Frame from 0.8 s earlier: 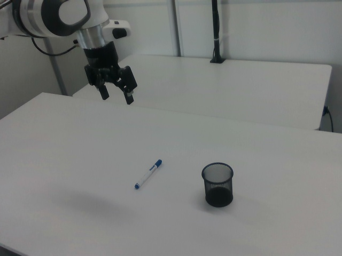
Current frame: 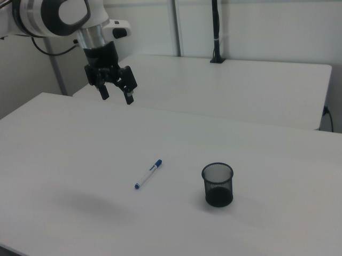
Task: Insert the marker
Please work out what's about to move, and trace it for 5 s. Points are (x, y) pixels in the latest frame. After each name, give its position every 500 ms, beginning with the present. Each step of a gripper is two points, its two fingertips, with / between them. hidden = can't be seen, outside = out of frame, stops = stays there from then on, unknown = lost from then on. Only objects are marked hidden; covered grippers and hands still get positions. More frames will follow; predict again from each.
blue and white marker: (149, 174) (149, 174) (149, 174) (149, 174) (149, 174) (149, 174) (149, 169) (157, 156) (184, 126) (205, 142) (225, 160)
gripper: (131, 102)/(108, 99) (140, 111)/(115, 110) (166, 129)/(142, 129) (168, 149)/(149, 146) (167, 158)/(152, 154) (164, 164)/(150, 160) (161, 165)/(156, 163) (170, 144)/(166, 143) (200, 110)/(196, 108) (229, 125)/(224, 123) (238, 139)/(233, 138)

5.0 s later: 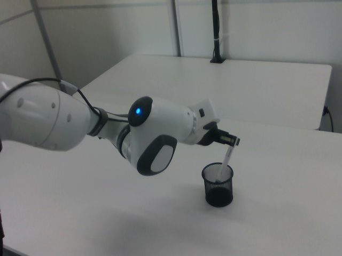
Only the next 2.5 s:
blue and white marker: (227, 161) (224, 167) (222, 173) (220, 179) stops
gripper: (238, 141)/(233, 139) (237, 153)/(230, 150) (238, 139)/(216, 129) (192, 110)/(171, 99) (142, 107)/(122, 98) (140, 110)/(119, 104)

